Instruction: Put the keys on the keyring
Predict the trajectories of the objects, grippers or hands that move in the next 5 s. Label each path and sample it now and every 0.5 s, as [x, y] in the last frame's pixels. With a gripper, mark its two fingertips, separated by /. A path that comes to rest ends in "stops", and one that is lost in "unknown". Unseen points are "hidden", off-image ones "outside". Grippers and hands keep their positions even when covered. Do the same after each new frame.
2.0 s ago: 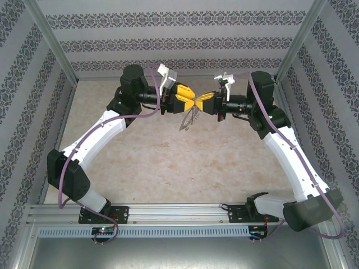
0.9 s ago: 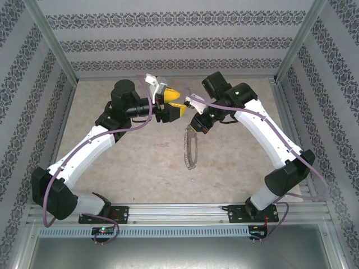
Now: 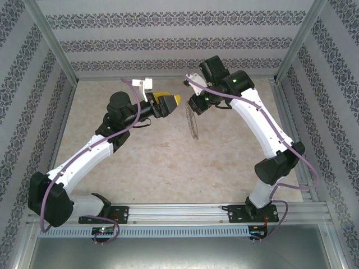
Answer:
metal keyring plate with small rings: [192, 120] [191, 102] [187, 98] [187, 100] [187, 99] [184, 98] [181, 88] [185, 80] [191, 73] [194, 70] [193, 70]
key with purple tag: [192, 114] [197, 95] [192, 91] [192, 93] [192, 92] [192, 94] [194, 96] [194, 97] [192, 98] stops
robot's left gripper: [169, 94]/[179, 97] [166, 103]/[171, 92] [179, 115]/[178, 99] [184, 111]/[178, 96] [187, 107]/[180, 94] [183, 100]/[180, 94] [179, 92]/[179, 91] [178, 66]/[178, 66] [185, 67]/[185, 67] [186, 77]/[187, 77] [186, 78]/[186, 78]
robot's right gripper: [192, 106]/[192, 106] [196, 84]/[196, 84] [193, 79]/[194, 79] [192, 82]/[192, 82] [192, 81]/[192, 81] [192, 83]/[192, 83] [194, 87]/[194, 87] [200, 89]/[207, 90] [221, 93]/[227, 96] [211, 93]/[217, 96] [189, 93]/[194, 94]

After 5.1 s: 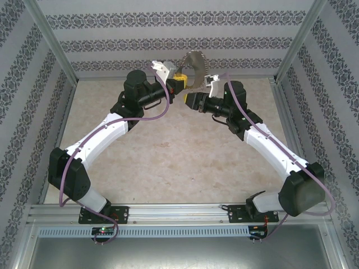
metal keyring plate with small rings: [193, 70] [192, 67] [194, 64] stops
key with purple tag: [190, 98] [190, 97] [196, 96] [202, 91] [197, 91] stops
robot's left gripper: [186, 78]/[186, 78] [185, 75]/[185, 75] [187, 72]/[187, 72] [187, 71]/[187, 72] [185, 71]/[185, 71] [186, 72]/[186, 72] stops
robot's right gripper: [184, 97]/[189, 97] [214, 94]/[219, 94] [201, 85]/[202, 85] [210, 95]/[212, 95] [209, 90]/[211, 90] [202, 81]/[205, 80] [197, 80]/[199, 79] [187, 88]/[189, 88] [202, 84]/[204, 84] [199, 84]/[200, 85] [194, 84]/[195, 84]

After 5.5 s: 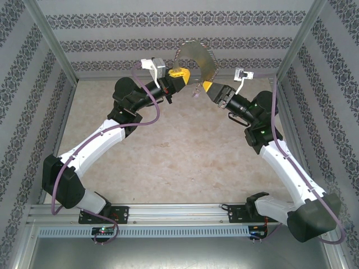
metal keyring plate with small rings: [196, 62] [195, 62] [194, 60] [195, 61] [198, 66] [203, 76] [203, 77] [203, 77] [203, 76] stops
key with purple tag: [196, 94] [196, 93] [195, 91] [192, 92] [199, 95] [201, 103] [198, 108] [201, 106] [200, 105] [199, 102] [199, 101]
robot's left gripper: [188, 72]/[188, 72] [188, 72]/[188, 72] [187, 69]/[187, 70] [188, 70]/[188, 70] [190, 72]/[190, 72] [196, 84]/[196, 84] [193, 83]/[193, 83] [194, 82]/[194, 82] [194, 82]/[195, 82] stops
robot's right gripper: [204, 84]/[206, 84] [198, 84]/[200, 85] [196, 85]/[196, 85] [179, 98]/[183, 96] [224, 92]/[230, 92] [217, 95]/[221, 96] [215, 101]/[218, 100] [208, 113]/[210, 111] [207, 97]/[209, 97] [210, 93]/[211, 93] [207, 97]/[208, 98]

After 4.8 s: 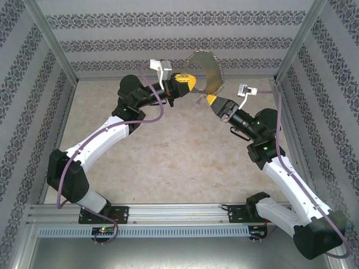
metal keyring plate with small rings: [203, 73] [203, 73] [203, 72] [202, 74] [202, 92] [208, 128] [204, 121] [199, 108] [200, 110] [201, 111] [199, 113]
key with purple tag: [199, 101] [199, 102] [200, 102] [198, 105] [197, 119] [204, 152] [203, 139] [200, 125] [201, 128] [202, 130] [201, 132]
robot's left gripper: [194, 79]/[194, 79] [195, 79]/[195, 79] [195, 79]/[195, 79] [194, 78]/[194, 78] [193, 95]/[193, 96] [203, 132]/[204, 132] [197, 119]/[197, 119] [193, 109]/[194, 109] [187, 104]/[187, 104] [203, 124]/[203, 124] [194, 114]/[194, 113]
robot's right gripper: [208, 97]/[209, 97] [204, 97]/[205, 97] [203, 94]/[204, 94] [204, 95]/[205, 96] [229, 103]/[233, 105] [225, 105]/[230, 109] [223, 104]/[228, 108] [223, 105]/[228, 109] [222, 106]/[228, 110] [221, 107]/[226, 111] [219, 108]/[224, 112]

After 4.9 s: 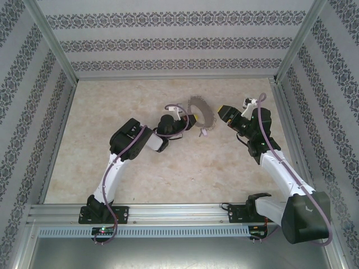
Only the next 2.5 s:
metal keyring plate with small rings: [201, 113] [190, 113] [179, 114] [171, 114] stops
key with purple tag: [203, 132] [193, 131] [183, 129] [176, 128] stops
robot's left gripper: [196, 116]/[196, 116] [185, 109]/[191, 106] [159, 114]/[170, 102] [133, 127]/[147, 115] [112, 112]/[133, 108] [101, 126]/[121, 124]
robot's right gripper: [219, 108]/[224, 112] [219, 107]/[225, 112] [221, 108]/[228, 114] [222, 109]/[233, 116] [240, 107]/[261, 112] [236, 124]/[256, 126]

